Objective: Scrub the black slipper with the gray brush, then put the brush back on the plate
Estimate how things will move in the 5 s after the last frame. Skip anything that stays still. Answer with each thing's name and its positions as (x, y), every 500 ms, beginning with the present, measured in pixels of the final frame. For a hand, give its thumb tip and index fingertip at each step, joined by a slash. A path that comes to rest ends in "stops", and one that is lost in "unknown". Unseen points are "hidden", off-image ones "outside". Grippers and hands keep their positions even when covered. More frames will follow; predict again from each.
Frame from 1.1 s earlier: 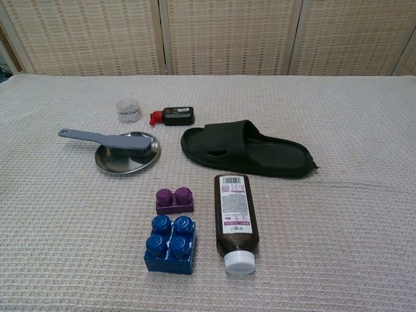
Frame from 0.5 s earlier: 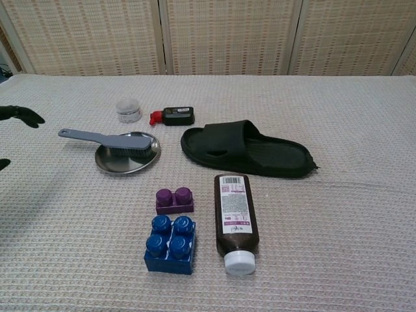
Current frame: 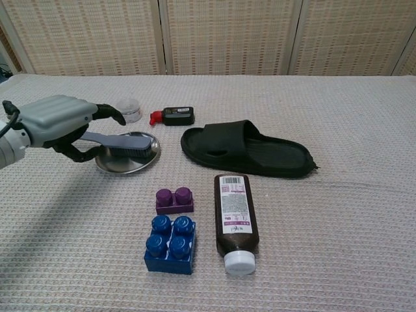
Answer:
gray brush: (109, 142) (109, 143) (109, 141) (110, 132) (122, 114) (145, 112) (178, 121) (193, 126) (196, 129) (195, 129) (187, 126)
black slipper: (246, 150) (246, 150) (246, 150) (246, 150) (245, 150) (239, 149) (235, 148) stops
left robot hand: (102, 149)/(124, 123) (114, 155)/(138, 130) (114, 152)/(133, 133) (118, 142)/(133, 124) (129, 123)/(144, 105) (151, 120)/(166, 101) (183, 129)/(198, 111) (196, 135)/(212, 116) (198, 139)/(215, 120) (197, 140)/(215, 121) (190, 137)/(208, 119)
right robot hand: outside outside outside outside (395, 165)/(352, 124) (315, 175)/(279, 148) (309, 180)/(273, 154) (309, 182)/(272, 155) stops

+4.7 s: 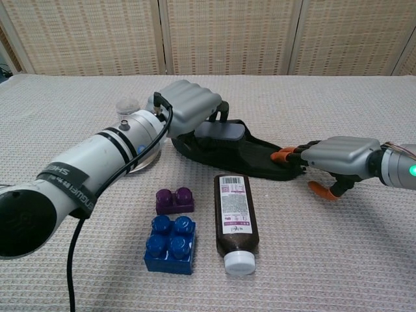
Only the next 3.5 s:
gray brush: (203, 130) (176, 124) (135, 126) (99, 133) (97, 145) (103, 146) stops
left robot hand: (204, 140)/(223, 122) (181, 135)/(198, 117) (142, 136)/(158, 118) (107, 143)/(122, 125) (105, 156)/(121, 138) (110, 157)/(129, 135) (106, 145)/(133, 112) outside
right robot hand: (310, 184)/(272, 157) (313, 183)/(273, 157) (318, 157)/(276, 127) (323, 135)/(280, 100) (326, 136)/(282, 102) (325, 141)/(283, 107) (355, 153)/(308, 101) outside

